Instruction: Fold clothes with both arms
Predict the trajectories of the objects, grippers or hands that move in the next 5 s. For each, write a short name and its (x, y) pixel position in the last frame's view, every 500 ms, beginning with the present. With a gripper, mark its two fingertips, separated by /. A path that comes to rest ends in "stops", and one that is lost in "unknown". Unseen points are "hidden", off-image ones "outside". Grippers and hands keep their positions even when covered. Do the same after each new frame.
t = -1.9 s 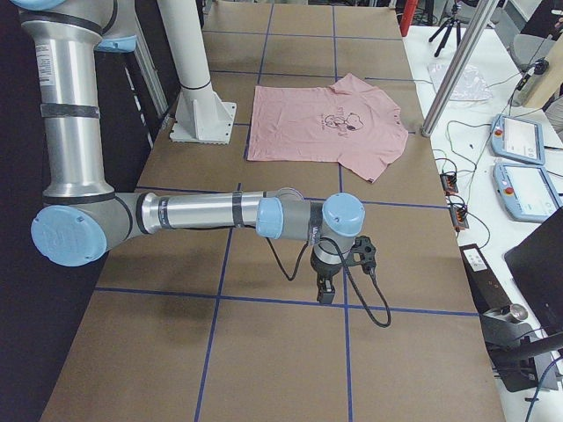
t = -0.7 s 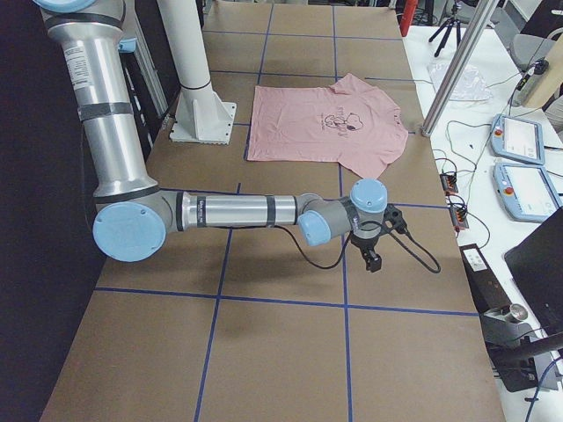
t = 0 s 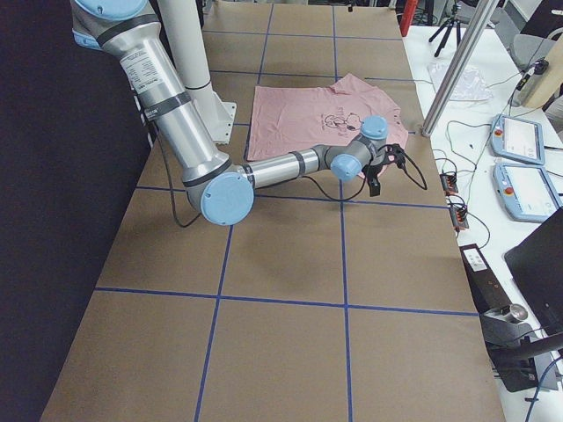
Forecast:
robot's left gripper: (356, 12)/(350, 18) (357, 21)/(353, 27) (357, 22)/(354, 28) (357, 22)/(354, 28) (358, 22)/(354, 28) (358, 22)/(354, 28) (358, 22)/(354, 28) (358, 22)/(354, 28) (359, 26)/(356, 33) (357, 50)/(357, 58) (349, 67)/(351, 76)
robot's right gripper: (365, 171)/(370, 190) (368, 164)/(372, 182) (367, 170)/(372, 185) (367, 171)/(371, 185) (367, 177)/(369, 182) (374, 166)/(374, 167) (371, 135)/(371, 136) (368, 127)/(368, 127) (365, 115)/(368, 126) (360, 113)/(361, 127) (363, 130)/(366, 145)

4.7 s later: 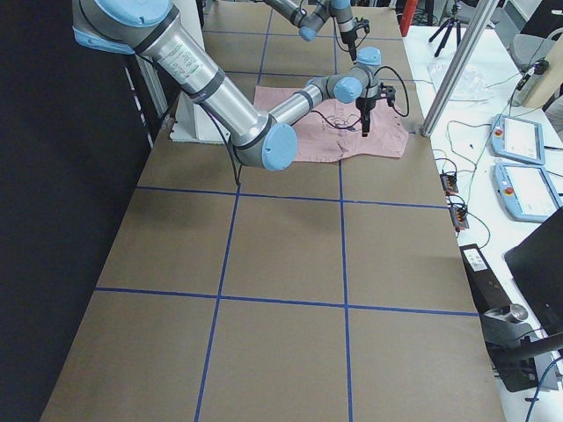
robot's left gripper: (353, 59)/(354, 68) (348, 71)/(349, 80) (347, 72)/(349, 81) (348, 76)/(349, 81) (350, 78)/(350, 78) (353, 83)/(353, 83) (356, 99)/(356, 99) (354, 102)/(356, 103) (350, 97)/(356, 102) (330, 86)/(335, 92) (310, 76)/(314, 84)
robot's right gripper: (362, 122)/(364, 136) (362, 133)/(366, 149) (362, 134)/(365, 149) (361, 134)/(365, 149) (361, 133)/(365, 149) (361, 133)/(364, 149) (361, 133)/(364, 149) (360, 135)/(363, 150) (346, 132)/(348, 148) (309, 134)/(307, 150) (268, 135)/(264, 151)

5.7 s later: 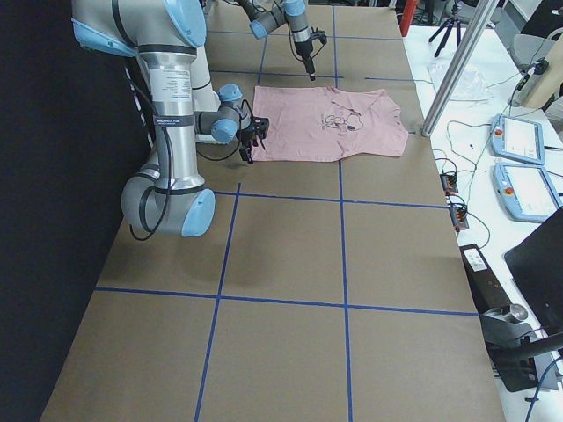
robot's left gripper: (308, 74)/(312, 82) (308, 74)/(312, 82) (308, 74)/(312, 82) (308, 75)/(312, 82) (304, 68)/(307, 75) (280, 72)/(285, 80) (262, 80)/(268, 88) (257, 82)/(262, 91) (256, 84)/(261, 92) (257, 87)/(259, 91) (258, 87)/(258, 87)
robot's right gripper: (256, 147)/(251, 163) (254, 150)/(250, 165) (253, 153)/(249, 164) (251, 158)/(251, 159) (252, 150)/(252, 150) (253, 147)/(253, 147) stops

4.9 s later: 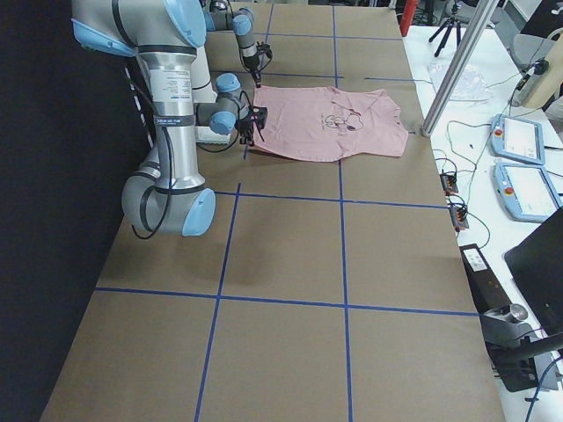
pink t-shirt: (325, 124) (319, 122) (307, 122) (308, 124) (310, 126) (317, 126) (325, 126) (332, 127) stops
robot's left gripper: (258, 89)/(258, 89) (256, 81)/(256, 81) (246, 69)/(246, 69) (237, 62)/(237, 62) (267, 60)/(267, 60) (313, 61)/(313, 61) (342, 74)/(342, 74) (349, 79)/(349, 79) (351, 82)/(351, 82) (352, 83)/(352, 83) (350, 78)/(353, 85)
robot's right gripper: (252, 145)/(252, 146) (249, 141)/(249, 141) (226, 136)/(226, 136) (226, 132)/(226, 133) (270, 126)/(270, 127) (327, 132)/(327, 132) (358, 141)/(358, 141) (374, 149)/(374, 150) (375, 150)/(375, 150) (372, 146)/(373, 149) (361, 139)/(362, 154)

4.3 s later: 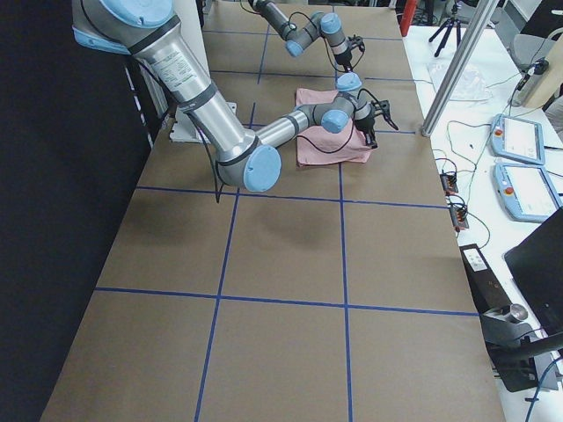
pink t-shirt: (333, 127) (334, 127) (334, 127) (334, 127) (334, 127) (334, 128) (332, 129) (330, 130) (316, 136) (284, 147) (277, 149)
robot's left gripper: (352, 83)/(352, 83) (351, 80)/(353, 85) (348, 71)/(352, 80) (344, 64)/(349, 72) (343, 64)/(348, 72) (343, 64)/(348, 72) (343, 64)/(348, 72) (343, 63)/(348, 71) (341, 63)/(346, 70) (335, 65)/(339, 72) (317, 77)/(322, 84)
robot's right gripper: (374, 147)/(374, 147) (366, 141)/(367, 154) (342, 135)/(341, 152) (311, 143)/(308, 159) (302, 152)/(299, 167) (303, 156)/(300, 170) (302, 162)/(302, 165) (295, 161)/(295, 161) (251, 161)/(250, 161) (212, 150)/(211, 156) (234, 132)/(231, 148)

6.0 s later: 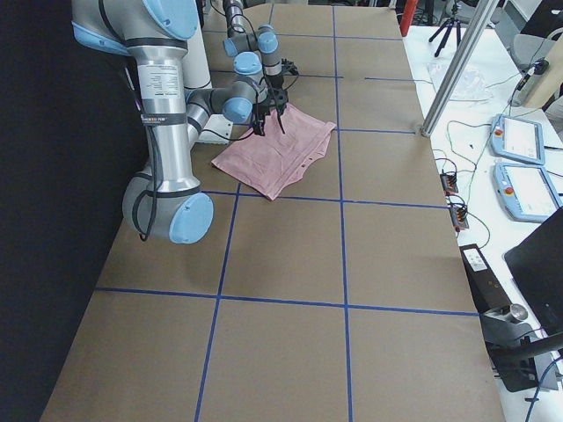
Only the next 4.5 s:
pink t-shirt: (277, 149) (277, 149) (277, 149) (286, 145) (296, 140) (307, 136) (318, 134) stops
robot's left gripper: (275, 102)/(283, 110) (279, 102)/(286, 108) (285, 105)/(285, 105) (298, 99)/(298, 99) (322, 98)/(323, 98) (344, 101)/(344, 101) (363, 106)/(364, 106) (369, 107)/(369, 108) (364, 101)/(370, 109) (333, 95)/(341, 101)
robot's right gripper: (268, 116)/(263, 135) (269, 116)/(264, 135) (269, 117)/(264, 135) (269, 117)/(264, 136) (270, 118)/(265, 137) (272, 120)/(266, 139) (274, 124)/(268, 142) stops

